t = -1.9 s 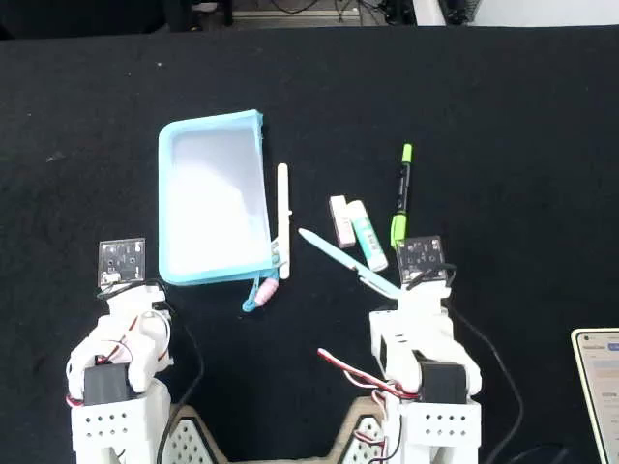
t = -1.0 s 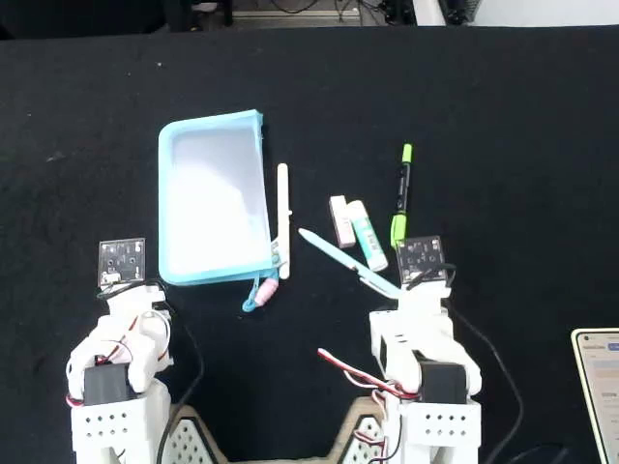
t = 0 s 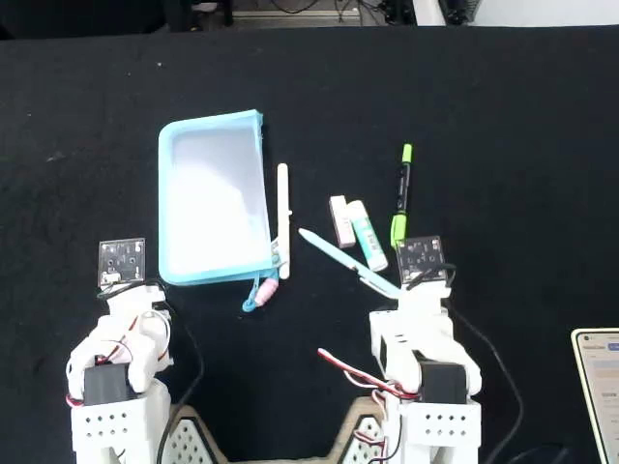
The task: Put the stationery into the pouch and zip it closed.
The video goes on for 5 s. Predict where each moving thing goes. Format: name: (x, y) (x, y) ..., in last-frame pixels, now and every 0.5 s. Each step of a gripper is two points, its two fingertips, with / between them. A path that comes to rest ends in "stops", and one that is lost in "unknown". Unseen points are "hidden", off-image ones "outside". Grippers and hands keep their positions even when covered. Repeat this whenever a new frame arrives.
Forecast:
left gripper: (138, 302)/(152, 301) (138, 302)/(152, 301) (138, 302)/(152, 301) (138, 302)/(152, 301) (101, 259)/(123, 254) (54, 206)/(87, 195) (92, 233)/(123, 222) (90, 231)/(121, 220) stops
right gripper: (401, 304)/(414, 304) (401, 304)/(414, 304) (401, 304)/(414, 304) (401, 304)/(414, 304) (392, 265)/(404, 264) (381, 217)/(391, 215) (305, 237)/(317, 228) (286, 261)/(301, 249) (267, 285)/(284, 271) (257, 299)/(277, 282) (263, 299)/(281, 278)

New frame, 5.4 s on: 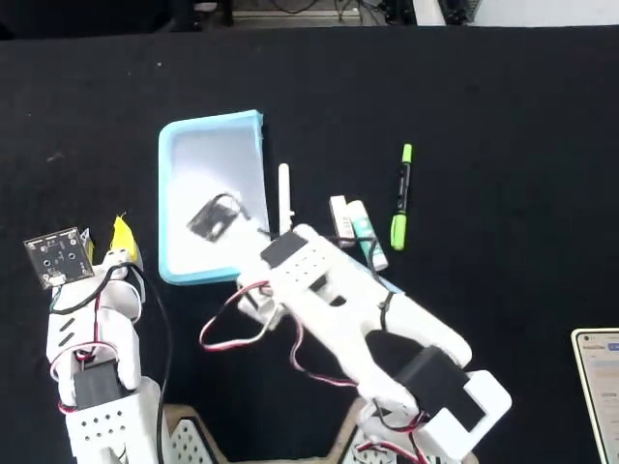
translucent blue zipper pouch: (215, 199) (213, 196) (208, 192) (206, 194) (205, 195) (205, 195) (201, 196) (198, 197) (214, 210) (228, 223) (230, 225)
right gripper: (267, 299)/(285, 276) (271, 303)/(277, 276) (269, 300)/(270, 275) (267, 299)/(270, 274) (268, 309)/(273, 282) (268, 310)/(271, 284) (261, 306)/(262, 285) (262, 299)/(262, 286) (286, 300)/(290, 290) (300, 305)/(308, 294) (292, 308)/(304, 293)

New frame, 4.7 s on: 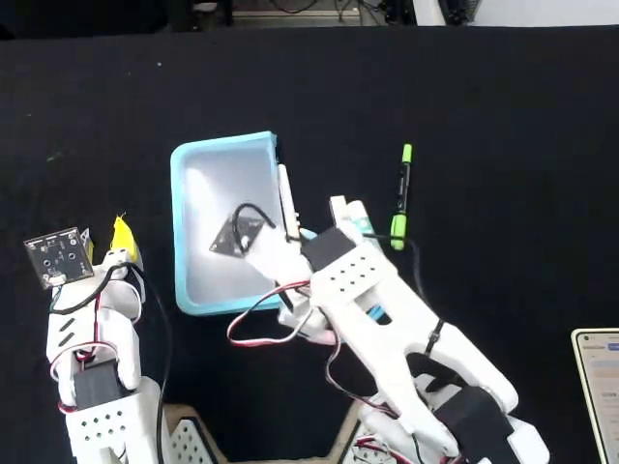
translucent blue zipper pouch: (230, 225) (230, 225) (230, 226) (230, 227) (230, 227) (230, 227) (230, 221) (231, 212) (231, 204) (217, 203) (195, 194)
left gripper: (88, 228)/(119, 218) (88, 228)/(119, 218) (88, 228)/(119, 218) (88, 228)/(119, 218) (88, 228)/(119, 218) (94, 227)/(125, 216) (113, 229)/(145, 221) (134, 232)/(169, 227) (156, 235)/(192, 233) (172, 238)/(208, 239) (178, 237)/(203, 240)
right gripper: (299, 305)/(309, 294) (289, 312)/(303, 296) (287, 326)/(301, 308) (288, 321)/(298, 308) (293, 318)/(300, 308) (289, 314)/(295, 305) (278, 289)/(285, 280) (267, 260)/(275, 250) (255, 230)/(264, 219) (216, 204)/(227, 191) (196, 235)/(206, 222)

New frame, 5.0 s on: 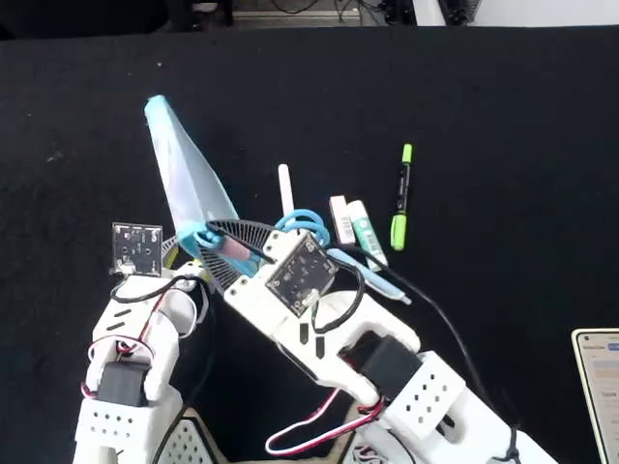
translucent blue zipper pouch: (195, 194) (208, 191) (203, 185) (210, 186) (210, 186) (213, 187) (214, 189) (208, 191) (191, 201) stops
left gripper: (178, 237)/(203, 240) (133, 246)/(173, 241) (170, 250)/(205, 255) (149, 252)/(187, 246) (168, 253)/(202, 254) (175, 259)/(209, 264) (145, 268)/(182, 268) (87, 270)/(128, 259) (61, 254)/(102, 242) (116, 262)/(158, 263) (143, 264)/(185, 278)
right gripper: (196, 235)/(206, 222) (199, 256)/(210, 245) (201, 253)/(212, 242) (204, 261)/(214, 249) (199, 268)/(207, 255) (195, 274)/(203, 260) (192, 279)/(200, 265) (185, 287)/(191, 273) (178, 306)/(186, 293) (183, 301)/(191, 289) (185, 299)/(193, 287)

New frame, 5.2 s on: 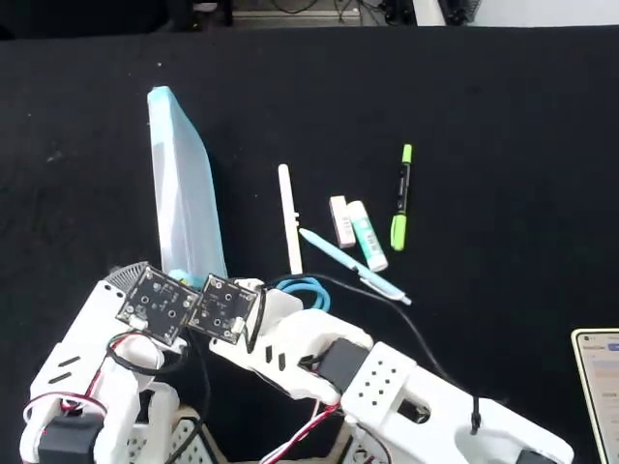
translucent blue zipper pouch: (187, 200) (187, 199) (189, 197) (184, 192) (173, 190) (174, 205) (181, 215) (189, 210) (204, 200) (202, 199) (182, 205)
left gripper: (150, 263)/(192, 283) (162, 265)/(196, 285) (161, 261)/(188, 278) (155, 254)/(172, 262) (129, 237)/(141, 241) (103, 230)/(115, 232) (103, 224)/(115, 226) (119, 221)/(131, 223) (140, 223)/(152, 226) (136, 215)/(149, 218) (113, 209)/(126, 212)
right gripper: (186, 299)/(193, 287) (186, 299)/(193, 287) (187, 297)/(195, 285) (193, 286)/(201, 274) (209, 262)/(218, 251) (228, 245)/(236, 234) (240, 227)/(250, 217) (244, 215)/(253, 204) (249, 211)/(258, 200) (251, 209)/(260, 198) (244, 212)/(253, 201)

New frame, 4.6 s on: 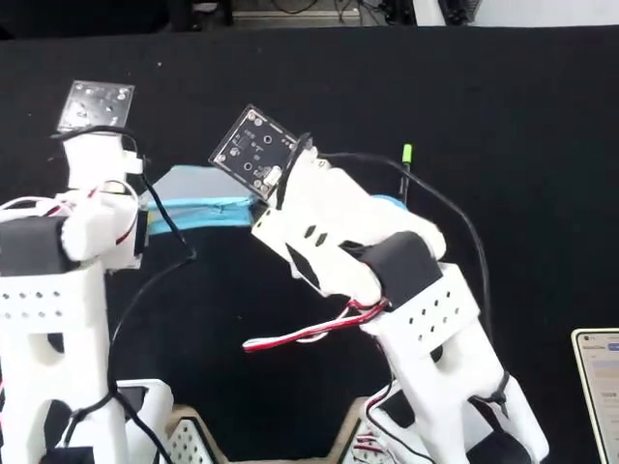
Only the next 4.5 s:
translucent blue zipper pouch: (200, 199) (178, 206) (174, 216) (171, 226) (170, 228) (172, 225) (173, 225) (174, 225) (179, 222) (195, 227)
left gripper: (134, 213)/(147, 216) (107, 208)/(121, 211) (98, 214)/(112, 218) (89, 220)/(103, 224) (86, 218)/(103, 222) (88, 210)/(107, 215) (84, 216)/(111, 222) (90, 208)/(118, 212) (98, 205)/(119, 208) (121, 213)/(135, 216)
right gripper: (251, 209)/(260, 198) (242, 213)/(251, 202) (242, 219)/(252, 208) (243, 225)/(252, 215) (244, 226)/(254, 216) (247, 224)/(256, 215) (246, 224)/(256, 215) (246, 224)/(255, 215) (247, 225)/(256, 215) (262, 235)/(272, 224)

